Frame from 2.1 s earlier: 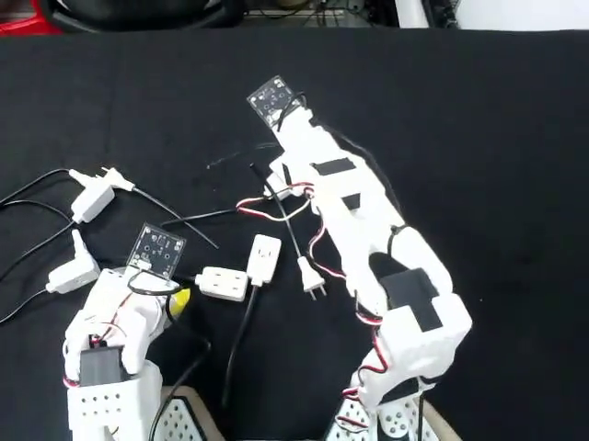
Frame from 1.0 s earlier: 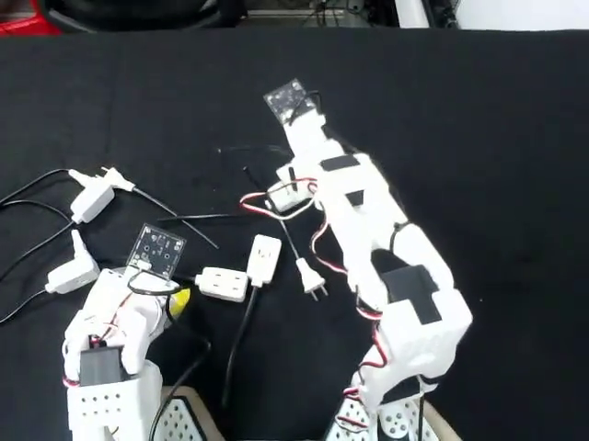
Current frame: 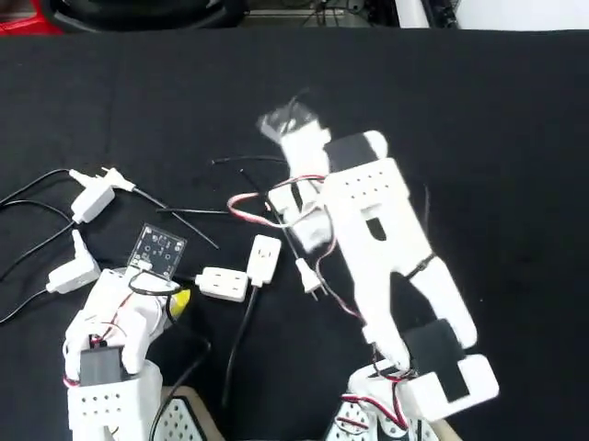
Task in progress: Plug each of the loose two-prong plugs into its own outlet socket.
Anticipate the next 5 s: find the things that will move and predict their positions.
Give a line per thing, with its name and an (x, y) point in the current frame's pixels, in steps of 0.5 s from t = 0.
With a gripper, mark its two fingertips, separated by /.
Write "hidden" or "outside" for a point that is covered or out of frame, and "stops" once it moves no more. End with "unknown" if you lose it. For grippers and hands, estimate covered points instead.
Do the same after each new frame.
right gripper: (296, 244)/(326, 230) (292, 267)/(321, 251) (294, 278)/(320, 262) (301, 279)/(321, 266) (298, 270)/(314, 258) (287, 262)/(303, 249) (279, 265)/(294, 251) (270, 267)/(284, 254) (260, 276)/(273, 261) (252, 285)/(262, 268) (253, 282)/(263, 265)

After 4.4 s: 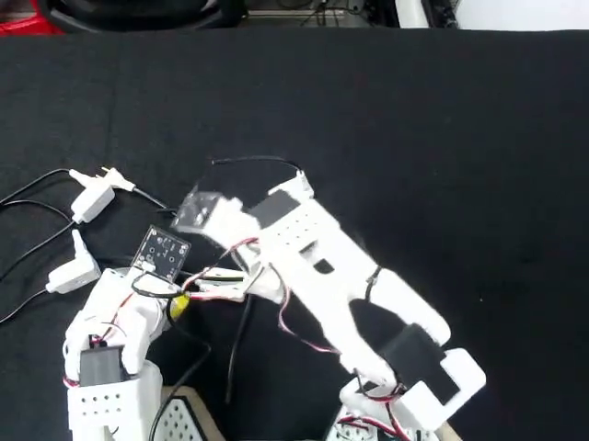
white outlet socket with black cord: (260, 256) (260, 252) (260, 248) (260, 243) hidden hidden hidden hidden hidden hidden (260, 243)
left gripper: (188, 294)/(159, 280) (188, 294)/(159, 280) (188, 294)/(159, 280) (188, 294)/(159, 280) (188, 294)/(159, 281) (189, 295)/(159, 281) (189, 295)/(159, 281) (189, 295)/(159, 281) (189, 295)/(159, 281) (189, 294)/(159, 280) (179, 239)/(112, 233)
right gripper: (251, 286)/(262, 269) (252, 282)/(263, 266) (254, 279)/(263, 262) (255, 276)/(263, 258) (244, 284)/(252, 266) (234, 292)/(241, 275) (234, 294)/(242, 277) (234, 296)/(242, 278) (234, 298)/(243, 280) (231, 290)/(242, 274) (202, 293)/(216, 278)

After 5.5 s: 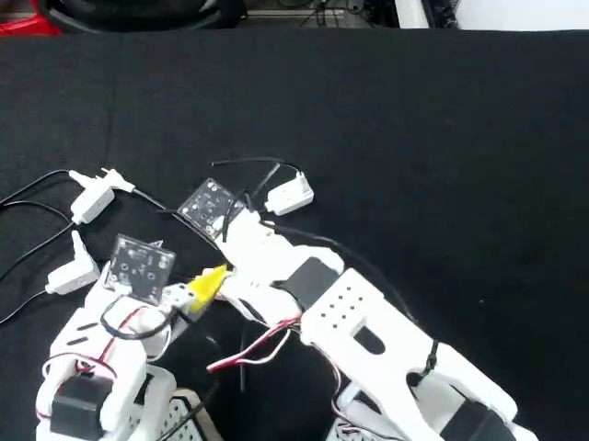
white outlet socket with black cord: hidden (222, 283) (222, 283) (222, 282) hidden (225, 295) stops
left gripper: (225, 266)/(161, 243) (210, 314)/(181, 266) (208, 324)/(200, 271) (213, 306)/(214, 264) (217, 308)/(206, 272) (232, 326)/(194, 281) (218, 322)/(169, 282) (196, 311)/(141, 281) (182, 305)/(124, 280) stops
right gripper: (219, 286)/(234, 271) (339, 238)/(357, 233) (387, 220)/(407, 218) (387, 220)/(408, 219) (388, 220)/(408, 219) (314, 237)/(334, 230) (275, 257)/(294, 248) (250, 278)/(268, 268) (235, 290)/(252, 279) stops

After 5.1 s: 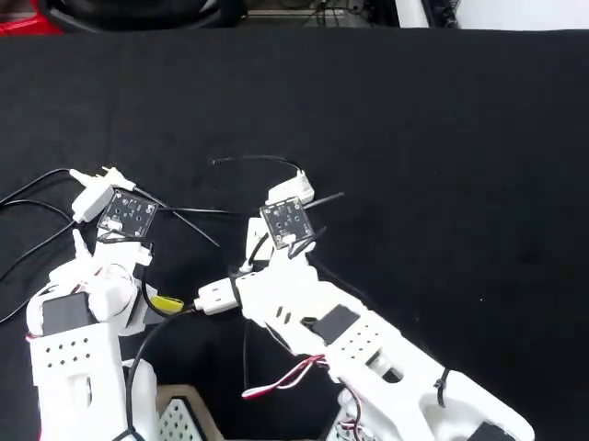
white two-prong plug with black cord: (245, 278) (233, 284) (225, 291) (224, 293) (226, 290) (233, 284) (281, 256) (361, 224) (361, 224) (362, 224) (394, 224)
white outlet socket with black cord: (220, 296) (213, 309) (210, 319) (211, 320) (212, 319) (217, 311) (220, 319) (220, 319) (220, 319) (217, 319) (251, 292)
left gripper: (182, 305)/(124, 280) (182, 305)/(124, 280) (206, 270)/(138, 250) (218, 255)/(146, 237) (213, 269)/(144, 250) (208, 275)/(140, 255) (191, 274)/(142, 254) (224, 344)/(201, 296) (227, 349)/(206, 300) (225, 333)/(208, 303) (261, 304)/(243, 277)
right gripper: (235, 289)/(252, 277) (224, 298)/(241, 286) (216, 307)/(234, 293) (216, 308)/(233, 295) (218, 306)/(235, 293) (224, 300)/(241, 287) (272, 265)/(291, 256) (349, 232)/(370, 230) (349, 232)/(370, 230) (350, 232)/(371, 230) (381, 227)/(402, 230)

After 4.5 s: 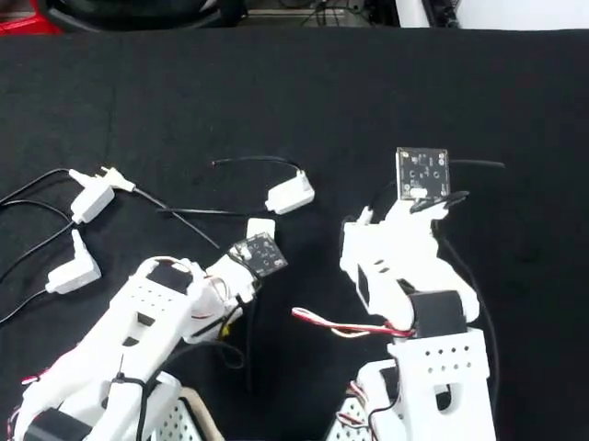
white two-prong plug with black cord: (362, 224) (394, 224) (414, 223) (401, 228) (339, 245) (312, 255) (296, 261) hidden (303, 264) (302, 263) (311, 255)
white outlet socket with black cord: (217, 319) (251, 292) (287, 267) (302, 257) stops
left gripper: (225, 333)/(208, 303) (261, 304)/(243, 277) (298, 283)/(279, 252) (307, 284)/(282, 234) (279, 253)/(233, 207) (275, 236)/(213, 202) (286, 241)/(220, 207) (298, 270)/(239, 223) (286, 253)/(220, 216) (276, 218)/(204, 202) (254, 226)/(183, 208)
right gripper: (350, 232)/(371, 230) (381, 227)/(402, 230) (401, 225)/(421, 230) (387, 231)/(408, 234) (327, 255)/(347, 248) (302, 266)/(321, 257) (287, 274)/(306, 263) (291, 275)/(309, 263) (291, 276)/(310, 264) (291, 275)/(310, 263) (300, 267)/(319, 257)

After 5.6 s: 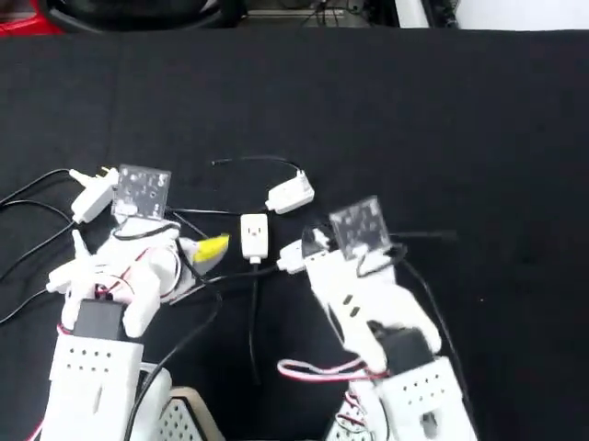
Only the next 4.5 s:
white outlet socket with black cord: (254, 237) (254, 237) (254, 237) (254, 237) (254, 237) (254, 237) (254, 237) (259, 234) (271, 227) (283, 220)
left gripper: (228, 237)/(158, 215) (222, 242)/(155, 222) (216, 246)/(152, 228) (214, 247)/(152, 230) (200, 249)/(135, 233) (176, 253)/(107, 239) (223, 236)/(156, 218) (252, 230)/(195, 209) (255, 240)/(219, 218) (258, 250)/(242, 226)
right gripper: (310, 258)/(330, 249) (309, 257)/(329, 248) (308, 257)/(328, 247) (306, 261)/(325, 251) (305, 262)/(329, 251) (305, 262)/(337, 246) (359, 222)/(394, 212) (397, 200)/(433, 195) (410, 207)/(445, 206) (424, 213)/(456, 217)

